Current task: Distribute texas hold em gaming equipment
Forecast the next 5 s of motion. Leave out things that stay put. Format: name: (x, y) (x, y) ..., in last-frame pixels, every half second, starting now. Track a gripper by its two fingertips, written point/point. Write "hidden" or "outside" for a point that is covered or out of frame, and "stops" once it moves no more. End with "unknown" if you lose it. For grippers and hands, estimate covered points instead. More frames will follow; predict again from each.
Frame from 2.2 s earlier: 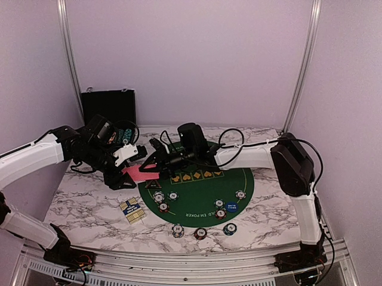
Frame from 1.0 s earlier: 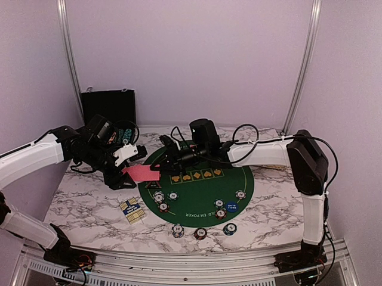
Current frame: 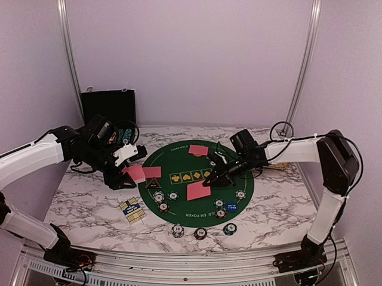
red-backed playing card: (199, 190) (205, 196) (211, 198) (215, 199) stops
red-backed playing card: (134, 172) (134, 172) (134, 172) (134, 172) (134, 172) (134, 171) (134, 170) (134, 170) (134, 171) (136, 171) (143, 171)
robot's right gripper: (203, 185)/(203, 185) (210, 192)/(210, 192) (216, 192)/(216, 192) (220, 195)/(225, 195) (214, 177)/(230, 180) (175, 165)/(189, 173) (146, 167)/(158, 177) (134, 168)/(145, 180) (127, 173)/(138, 184) (130, 175)/(138, 184) (140, 172)/(145, 177)

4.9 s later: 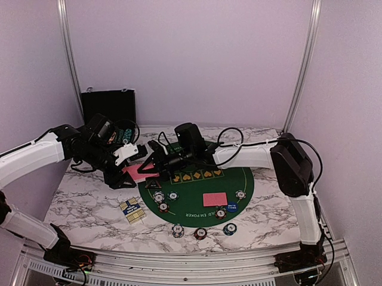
red-backed playing card: (142, 171) (150, 171) (157, 175) (155, 169) (153, 168) (152, 169) (154, 169) (157, 169) (156, 170) stops
robot's right gripper: (139, 172)/(144, 178) (145, 171)/(147, 173) (157, 173)/(157, 174) (157, 161)/(157, 162) (155, 171)/(155, 171) (150, 161)/(154, 164) (153, 160)/(164, 164) (155, 160)/(169, 163) (152, 162)/(165, 166) (147, 166)/(159, 170) (151, 156)/(163, 162)

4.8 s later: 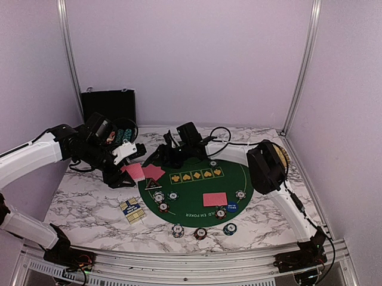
red-backed playing card: (133, 170) (133, 170) (133, 170) (133, 170) (133, 170) (133, 170) (134, 169) (134, 169) (134, 169) (136, 169) (141, 169)
robot's right gripper: (151, 159)/(163, 165) (151, 158)/(161, 164) (144, 163)/(155, 168) (148, 155)/(159, 161) (156, 150)/(167, 157) (149, 169)/(160, 177) (138, 165)/(149, 174) (131, 169)/(141, 179) (126, 170)/(135, 180) (130, 171)/(138, 179) (137, 169)/(142, 175)

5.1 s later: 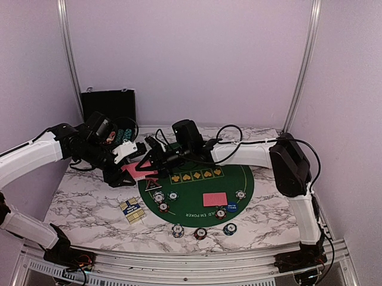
red-backed playing card: (142, 169) (143, 169) (143, 168) (147, 164) (166, 151) (191, 137) (200, 137) (202, 141) (202, 146) stops
robot's right gripper: (137, 169)/(143, 175) (142, 169)/(147, 174) (147, 166)/(149, 169) (151, 165)/(152, 165) (171, 151)/(171, 151) (199, 135)/(199, 136) (204, 137)/(204, 137) (206, 140)/(206, 140) (208, 142)/(212, 145) (209, 139)/(215, 143) (209, 147)/(216, 151)

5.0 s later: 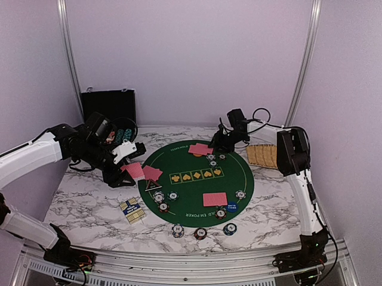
red-backed playing card: (133, 170) (133, 170) (133, 170) (132, 169) (132, 168) (132, 168) (132, 168) (132, 168) (133, 168) (136, 168) (140, 168)
robot's right gripper: (209, 147)/(216, 151) (207, 147)/(213, 151) (204, 142)/(215, 149) (216, 131)/(229, 142) (196, 130)/(207, 140) (153, 163)/(166, 171) (135, 166)/(147, 174) (127, 167)/(138, 176) (125, 171)/(134, 179) (133, 168)/(140, 176) (136, 167)/(143, 175)

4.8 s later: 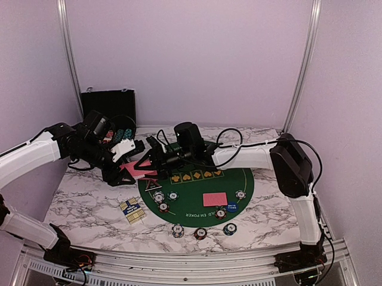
red-backed playing card: (140, 168) (141, 167) (140, 167) (140, 167) (140, 167) (140, 167) (140, 168) (143, 167) (156, 169) (192, 181) (209, 190)
robot's right gripper: (136, 168)/(142, 175) (138, 166)/(143, 171) (145, 165)/(148, 169) (148, 166)/(149, 168) (155, 163)/(158, 166) (150, 162)/(155, 169) (147, 169)/(148, 171) (151, 168)/(151, 168) (165, 167)/(165, 167) (197, 174)/(197, 174) (220, 191)/(220, 191)

